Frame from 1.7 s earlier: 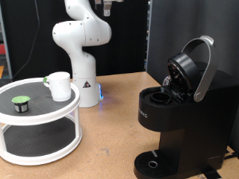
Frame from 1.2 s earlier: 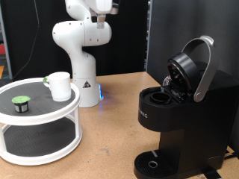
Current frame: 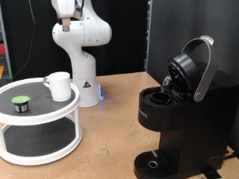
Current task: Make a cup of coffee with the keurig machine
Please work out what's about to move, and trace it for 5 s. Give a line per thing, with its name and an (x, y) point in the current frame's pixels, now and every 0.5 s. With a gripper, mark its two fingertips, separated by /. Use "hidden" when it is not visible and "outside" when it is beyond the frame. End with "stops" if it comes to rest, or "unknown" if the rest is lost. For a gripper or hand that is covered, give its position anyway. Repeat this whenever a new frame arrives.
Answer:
gripper: (76, 29)/(72, 24) (65, 31)/(61, 26) (44, 37)/(41, 30) (40, 41)/(37, 35) (33, 44)/(30, 38) (23, 45)/(22, 38) (16, 45)/(15, 38) (19, 56)/(17, 49) (16, 76)/(15, 66) (19, 89)/(17, 78) (22, 96)/(20, 85)

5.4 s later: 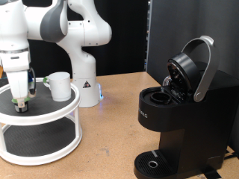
coffee pod with green top: (21, 104) (21, 104) (21, 104) (22, 93) (33, 86) (49, 80) (69, 75) (84, 72) (99, 66) (117, 61) (130, 62)
gripper: (23, 101)/(21, 90) (22, 105)/(19, 94) (21, 105)/(19, 97) (21, 104)/(20, 97) (22, 90)/(21, 84) (27, 85)/(26, 79) (54, 79)/(52, 73) (65, 76)/(63, 71) (91, 66)/(89, 63) (100, 63)/(98, 60) (121, 59)/(119, 55)

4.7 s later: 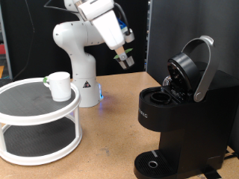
coffee pod with green top: (125, 59) (134, 63) (142, 65) (147, 67) (153, 70) (157, 75) (158, 81) (157, 86) (159, 93) (160, 96) (161, 98)
gripper: (109, 62)/(108, 59) (127, 59)/(123, 55) (135, 64)/(131, 60) (141, 65)/(137, 60) (146, 68)/(141, 63) (154, 70)/(149, 65) (159, 77)/(153, 72) (159, 81)/(153, 76) (158, 87)/(152, 81) (159, 94)/(154, 87) (160, 98)/(154, 89)

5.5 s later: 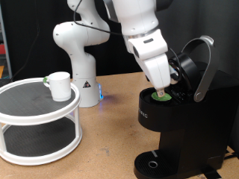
gripper: (162, 102)/(153, 89) (158, 92)/(149, 79) (156, 89)/(147, 77) (161, 65)/(151, 54) (164, 43)/(153, 34) (165, 40)/(154, 31) (184, 34)/(169, 28) (199, 35)/(183, 29) (208, 36)/(196, 32) (208, 34)/(206, 34) (209, 34)/(209, 34)

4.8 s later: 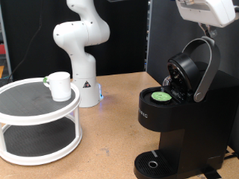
black Keurig lid with silver handle: (193, 70) (194, 70) (193, 70) (192, 69) (186, 70) (179, 76) (172, 82) (171, 86) (169, 91) stops
gripper: (208, 33)/(208, 33) (212, 37)/(212, 36) (214, 36)/(213, 36) (214, 35)/(214, 35) (210, 39)/(210, 39) (190, 37)/(190, 36) (170, 44)/(169, 44) (149, 63)/(149, 63) (142, 79)/(142, 79) (140, 82)/(139, 82) (142, 74)/(142, 74)

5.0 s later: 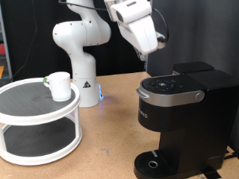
gripper: (142, 74)/(142, 74) (144, 56)/(144, 56) (141, 57)/(141, 57) (125, 43)/(125, 43) (127, 45)/(127, 45) (119, 41)/(119, 41) (111, 39)/(111, 39) (99, 32)/(99, 32) (89, 29)/(89, 29) (76, 22)/(76, 22) (69, 26)/(69, 26)

